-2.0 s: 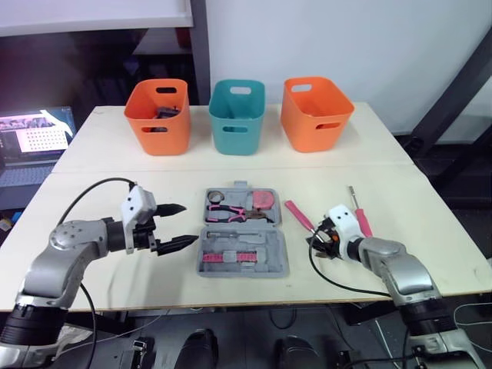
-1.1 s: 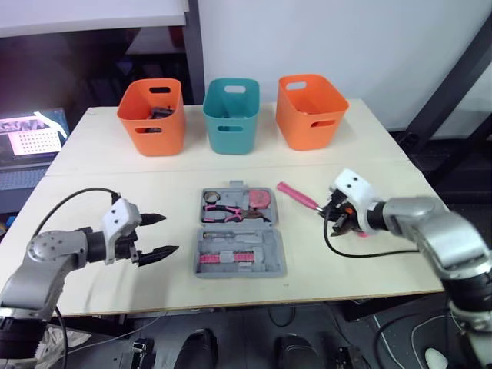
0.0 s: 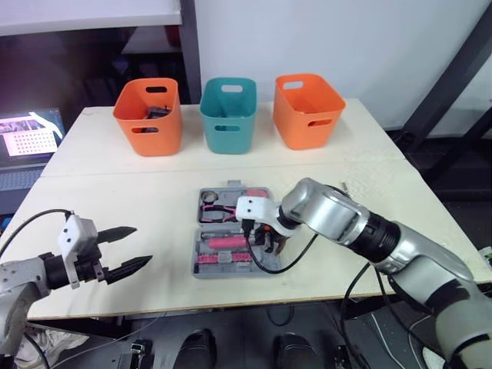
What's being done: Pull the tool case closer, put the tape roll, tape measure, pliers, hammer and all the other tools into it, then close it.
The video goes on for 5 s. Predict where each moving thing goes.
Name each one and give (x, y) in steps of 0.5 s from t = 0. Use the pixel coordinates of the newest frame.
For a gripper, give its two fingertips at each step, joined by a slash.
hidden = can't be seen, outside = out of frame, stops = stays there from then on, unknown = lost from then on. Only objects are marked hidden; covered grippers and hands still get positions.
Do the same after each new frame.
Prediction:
pink-handled hammer: (248, 242) (238, 246) stops
left gripper: (137, 229)/(152, 256) (137, 234)/(151, 262) (138, 234)/(153, 262) (143, 232)/(157, 259) (146, 230)/(160, 257) (148, 229)/(161, 256) (150, 227)/(162, 254) (149, 227)/(161, 254) (148, 227)/(161, 254) (147, 223)/(160, 249) (143, 217)/(157, 240)
right gripper: (260, 245)/(261, 239) (248, 248)/(249, 242) (243, 249)/(244, 243) (240, 241)/(242, 237) (237, 240)/(238, 236) (232, 240)/(233, 237) (229, 241)/(230, 237) (227, 244)/(228, 240) (225, 246)/(226, 243) (230, 239)/(231, 236) (273, 234)/(287, 221)

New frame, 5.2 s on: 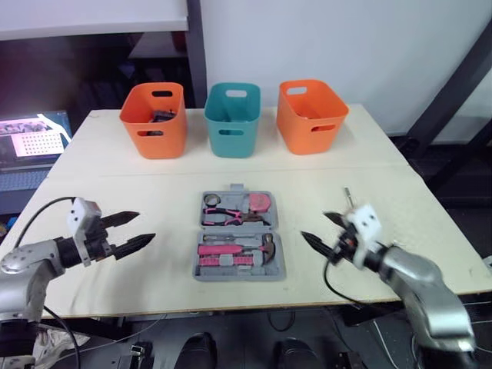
pink-handled screwdriver: (356, 213) (356, 213) (356, 213) (356, 213) (351, 217) (345, 220) (340, 224) (316, 241) (316, 253) (306, 252) (307, 251)
left gripper: (140, 214)/(155, 234) (115, 211)/(135, 228) (202, 172)/(211, 199) (207, 194)/(216, 224) (199, 196)/(210, 226) (192, 198)/(205, 227) (184, 199)/(199, 228) (182, 202)/(196, 231) (182, 207)/(195, 235) (184, 208)/(196, 238) (181, 211)/(193, 241)
right gripper: (301, 231)/(323, 213) (366, 254)/(403, 247) (357, 245)/(397, 240) (350, 218)/(356, 213) (343, 219)/(349, 213) (337, 219)/(342, 213) (331, 220)/(335, 213) (307, 238)/(311, 231) (309, 246)/(313, 240) (317, 246)/(314, 231) (329, 258)/(313, 226)

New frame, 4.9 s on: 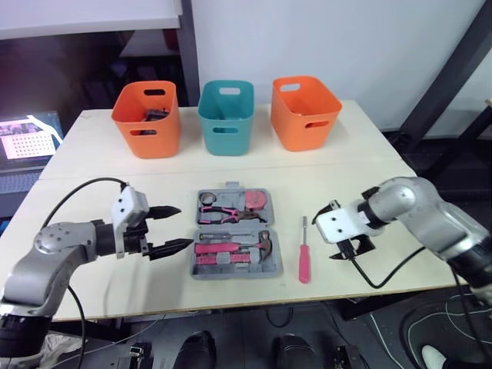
pink-handled screwdriver: (304, 251) (315, 253) (325, 255) (329, 253) (323, 247) (319, 242) (319, 243) (317, 242) (320, 237) (310, 232) (282, 240)
left gripper: (181, 211)/(194, 241) (178, 211)/(192, 241) (176, 211)/(190, 241) (175, 211)/(189, 241) (177, 208)/(190, 238) (179, 206)/(192, 236) (179, 203)/(192, 234) (177, 202)/(188, 232) (169, 206)/(181, 235) (156, 217)/(168, 246) (146, 231)/(157, 262)
right gripper: (329, 258)/(312, 224) (330, 259)/(318, 235) (331, 261)/(323, 246) (328, 258)/(325, 249) (318, 246)/(321, 240) (311, 237)/(318, 232) (310, 237)/(318, 230) (303, 240)/(318, 226) (311, 236)/(318, 228) (301, 232)/(305, 225) (275, 244)/(277, 236)

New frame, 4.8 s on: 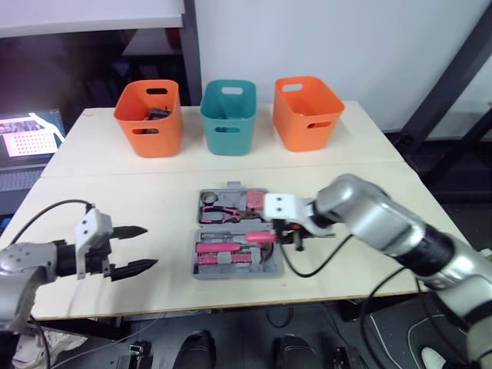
pink-handled screwdriver: (289, 236) (271, 247) (252, 257) (234, 268) (234, 268) (236, 268) (237, 268) (237, 268) (237, 268) (237, 268) (242, 269)
left gripper: (148, 230)/(158, 261) (144, 234)/(155, 264) (140, 238)/(152, 268) (136, 241)/(149, 271) (144, 236)/(156, 267) (150, 233)/(160, 264) (150, 231)/(160, 263) (149, 221)/(160, 249) (165, 223)/(168, 228) (193, 229)/(194, 233) (207, 228)/(207, 231)
right gripper: (283, 240)/(284, 232) (263, 250)/(265, 242) (244, 261)/(245, 253) (224, 271)/(226, 263) (220, 268)/(221, 261) (216, 264)/(218, 260) (214, 273)/(214, 268) (260, 231)/(261, 226) (295, 245)/(296, 242) (284, 232)/(285, 230) (277, 229)/(277, 226)

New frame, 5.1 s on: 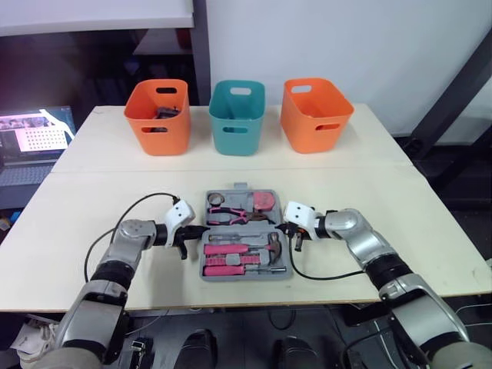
pink-handled hammer: (243, 248) (241, 253) (240, 262) (239, 271) (239, 273) (239, 268) (238, 268) (238, 268) (238, 268) (236, 268) (233, 268)
pink-handled screwdriver: (244, 270) (241, 276) (240, 286) (240, 296) (240, 298) (240, 293) (238, 292) stops
grey tool case: (245, 234) (242, 239) (241, 247) (240, 255) (240, 257) (241, 252) (240, 252) (240, 252) (240, 252) (238, 252) (234, 249)
black tape roll: (216, 199) (211, 204) (210, 210) (209, 216) (210, 217) (212, 213) (211, 213) (211, 213) (211, 213) (207, 213) (201, 207)
pink tape measure: (264, 201) (260, 204) (260, 210) (259, 216) (260, 218) (262, 215) (261, 215) (261, 215) (261, 215) (258, 214) (256, 208)
pink and black pliers: (238, 216) (234, 221) (234, 228) (233, 235) (234, 236) (235, 232) (234, 232) (234, 232) (234, 232) (231, 232) (228, 230)
left gripper: (209, 228)/(209, 230) (206, 233)/(206, 235) (205, 241)/(205, 243) (203, 248)/(203, 251) (203, 250)/(203, 252) (204, 245)/(204, 248) (205, 250)/(205, 253) (212, 264)/(213, 268) (220, 277)/(221, 283) stops
right gripper: (275, 228)/(276, 226) (272, 231)/(273, 229) (272, 239)/(273, 236) (272, 246)/(273, 244) (273, 248)/(274, 246) (274, 246)/(274, 243) (273, 242)/(274, 240) (273, 233)/(274, 230) (272, 223)/(273, 221) (253, 213)/(254, 210) (254, 199)/(254, 196)

